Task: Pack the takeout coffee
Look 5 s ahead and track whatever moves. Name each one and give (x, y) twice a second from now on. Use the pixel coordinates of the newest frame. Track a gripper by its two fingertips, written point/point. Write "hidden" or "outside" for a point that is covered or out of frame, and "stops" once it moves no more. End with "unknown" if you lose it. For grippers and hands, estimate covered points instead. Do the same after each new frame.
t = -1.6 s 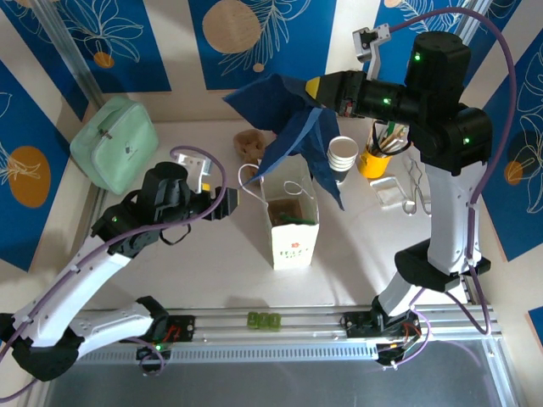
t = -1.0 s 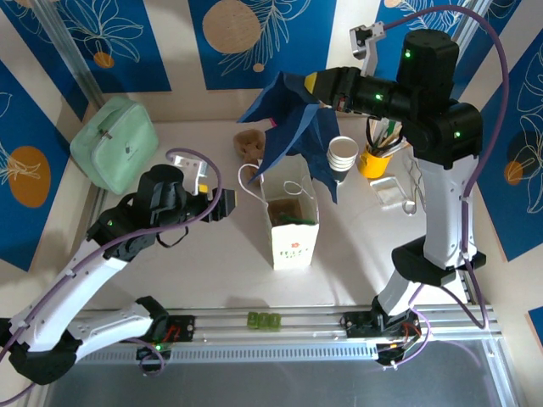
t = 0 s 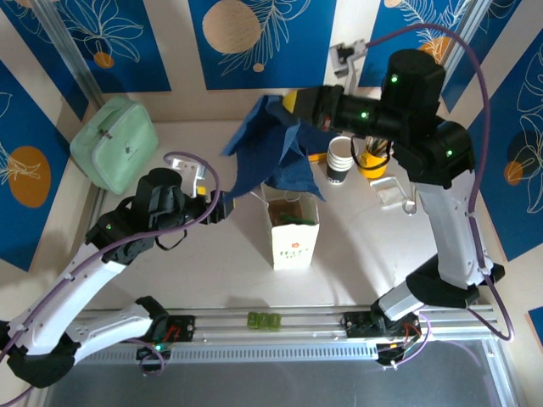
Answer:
dark blue napkin: (272, 148) (274, 159) (275, 170) (278, 179) (282, 186) (281, 188) (281, 190) stops
robot's left gripper: (205, 190)/(230, 194) (205, 191)/(230, 195) (205, 191)/(230, 196) (205, 191)/(230, 196) (205, 191)/(230, 196) (203, 191)/(228, 195) (202, 193)/(227, 197) (202, 194)/(228, 198) (204, 195)/(229, 199) (239, 196)/(261, 198) (254, 198)/(271, 198)
robot's right gripper: (285, 100)/(285, 100) (286, 156)/(286, 156) (293, 183)/(293, 182) (293, 197)/(293, 197) (280, 184)/(296, 179) (287, 161)/(310, 155) (273, 189)/(278, 187) (278, 201)/(282, 201) (268, 181)/(283, 178) (298, 146)/(313, 146) (307, 142)/(323, 142)

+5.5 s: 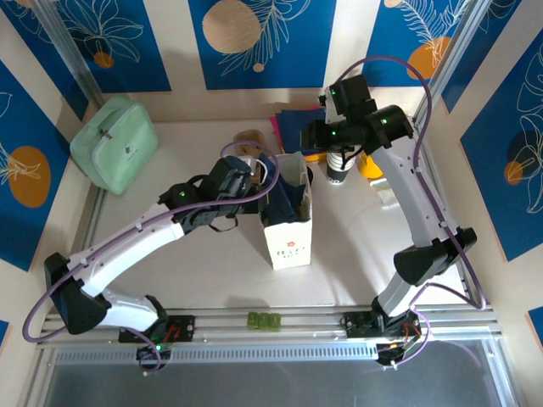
dark blue napkin: (279, 192) (273, 198) (257, 197) (251, 197) stops
dark blue napkin: (306, 131) (306, 131) (306, 131) (306, 131) (307, 131) (307, 131) (306, 131) (299, 115) (292, 100) (285, 100) (262, 161)
white paper takeout bag: (286, 210) (275, 217) (259, 217) (253, 217) stops
robot's left gripper: (258, 197)/(264, 197) (245, 195)/(248, 195) (227, 191)/(230, 190) (214, 193)/(220, 193) (215, 194)/(222, 193) (215, 195)/(222, 194) (214, 194)/(221, 193) (213, 194)/(220, 193) (208, 195)/(223, 194) (204, 203)/(232, 209) (194, 210)/(220, 215)
robot's right gripper: (308, 141)/(324, 142) (292, 132)/(308, 133) (282, 123)/(300, 124) (287, 137)/(304, 136) (293, 140)/(310, 138) (298, 142)/(313, 141) (301, 142)/(307, 142) (301, 132)/(301, 132) (304, 92)/(304, 92) (289, 88)/(290, 88) (269, 164)/(270, 165)

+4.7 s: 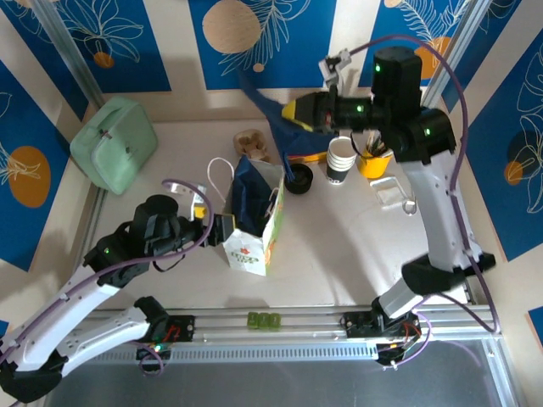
dark blue napkin: (283, 124) (248, 186) (243, 197) (248, 205) (250, 209) stops
robot's left gripper: (206, 210)/(231, 216) (187, 208)/(212, 212) (185, 208)/(209, 211) (183, 211)/(207, 213) (182, 213)/(206, 215) (180, 213)/(204, 215) (179, 213)/(203, 215) (175, 213)/(200, 214) (142, 206)/(180, 204) (136, 211)/(173, 208) (137, 218)/(169, 214)
robot's right gripper: (283, 113)/(283, 113) (255, 182)/(255, 182) (248, 195)/(248, 195) (254, 207)/(254, 206) (255, 212)/(260, 210) (244, 198)/(255, 195) (238, 199)/(245, 197) (230, 190)/(243, 187) (301, 169)/(326, 166) (363, 202)/(394, 212) (363, 205)/(391, 213)

